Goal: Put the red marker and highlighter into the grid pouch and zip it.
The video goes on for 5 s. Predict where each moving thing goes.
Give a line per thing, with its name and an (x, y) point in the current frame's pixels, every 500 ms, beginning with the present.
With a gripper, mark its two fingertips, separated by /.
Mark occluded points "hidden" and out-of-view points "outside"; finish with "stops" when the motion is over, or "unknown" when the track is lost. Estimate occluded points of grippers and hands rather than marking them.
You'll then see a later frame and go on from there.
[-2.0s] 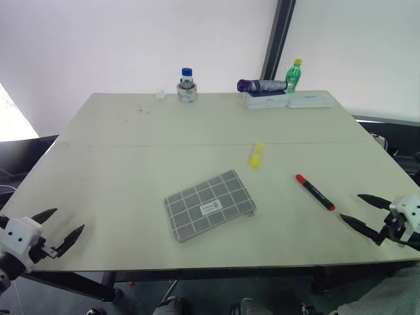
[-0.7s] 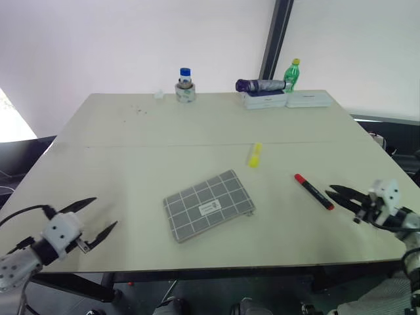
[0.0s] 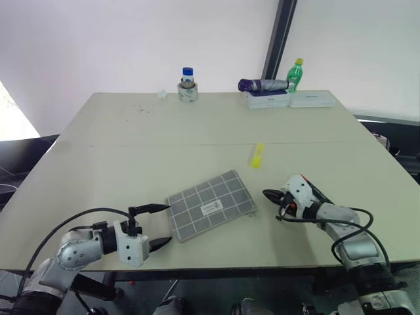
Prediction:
grey grid pouch: (210, 205) (211, 205) (211, 204) (209, 203) (202, 196) (187, 186) (187, 186) (188, 186) (189, 182) (192, 183) (194, 182)
left gripper: (171, 206)/(172, 237) (181, 203)/(182, 233) (190, 199)/(187, 230) (196, 214)/(193, 218) (189, 208)/(187, 211) (177, 195)/(176, 199) (177, 194)/(175, 198) (177, 194)/(176, 198) (180, 194)/(179, 198) (182, 191)/(181, 195) (183, 190)/(182, 194)
right gripper: (262, 192)/(264, 190) (252, 189)/(253, 187) (245, 190)/(247, 188) (244, 188)/(246, 186) (240, 190)/(248, 181) (230, 193)/(245, 176) (217, 190)/(235, 180) (226, 188)/(228, 186) (199, 193)/(201, 190) (180, 207)/(182, 202) (184, 203)/(186, 198)

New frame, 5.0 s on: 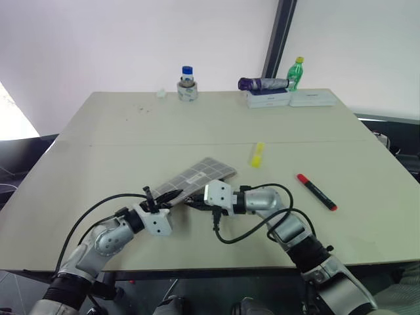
grey grid pouch: (194, 182) (188, 180) (182, 181) (180, 179) (180, 178) (180, 177) (183, 173) (185, 174) (186, 175) (189, 180) (192, 184)
yellow highlighter: (257, 155) (257, 155) (257, 155) (257, 155) (253, 152) (248, 147) (236, 144) (228, 160) (221, 176) (221, 181) hidden
left gripper: (183, 190)/(182, 194) (180, 188)/(178, 192) (173, 191)/(173, 195) (171, 188)/(170, 192) (171, 187)/(170, 190) (171, 186)/(171, 190) (171, 181)/(172, 186) (170, 182)/(172, 187) (170, 184)/(172, 188) (176, 187)/(176, 191) (182, 192)/(181, 196)
right gripper: (184, 203)/(186, 198) (205, 206)/(215, 179) (255, 193)/(278, 184) (247, 166)/(269, 164) (245, 159)/(262, 158) (244, 157)/(255, 156) (238, 157)/(247, 152) (235, 173)/(241, 165) (231, 188)/(236, 178) (230, 190)/(235, 179) (223, 198)/(227, 181)

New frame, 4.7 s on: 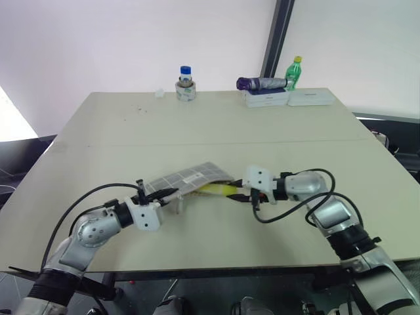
grey grid pouch: (189, 183) (194, 185) (199, 187) (195, 184) (195, 185) (196, 186) (196, 185) (201, 184) (204, 189) (207, 194) (210, 187)
red-capped black marker: hidden hidden hidden hidden hidden (315, 192) (300, 192) (248, 199) hidden hidden hidden
left gripper: (178, 189)/(178, 194) (184, 194)/(182, 198) (189, 198)/(187, 203) (184, 195)/(183, 200) (184, 197)/(183, 201) (185, 198)/(184, 202) (186, 198)/(185, 202) (190, 195)/(188, 200) (195, 199)/(193, 204) (199, 203)/(198, 207) (197, 195)/(197, 199)
right gripper: (226, 196)/(228, 184) (221, 200)/(226, 179) (217, 203)/(223, 173) (244, 184)/(257, 164) (278, 183)/(298, 169) (306, 190)/(325, 182) (296, 194)/(302, 190) (247, 204)/(251, 196) (229, 204)/(232, 195) (211, 204)/(213, 195) (214, 203)/(218, 187)

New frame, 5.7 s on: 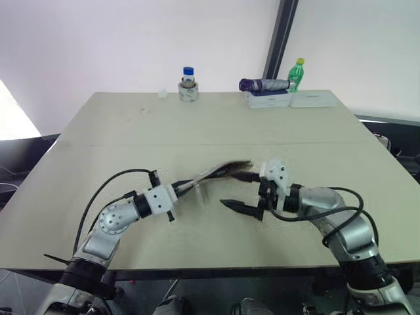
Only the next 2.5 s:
grey grid pouch: (213, 175) (213, 179) (213, 182) (214, 183) (218, 185) (221, 187)
left gripper: (195, 179)/(196, 183) (197, 185)/(197, 189) (201, 189)/(199, 193) (190, 184)/(192, 193) (171, 175)/(180, 192) (153, 166)/(169, 191)
right gripper: (220, 200)/(230, 175) (207, 208)/(214, 193) (191, 204)/(196, 198) (208, 201)/(212, 194) (235, 198)/(243, 186) (263, 195)/(273, 178)

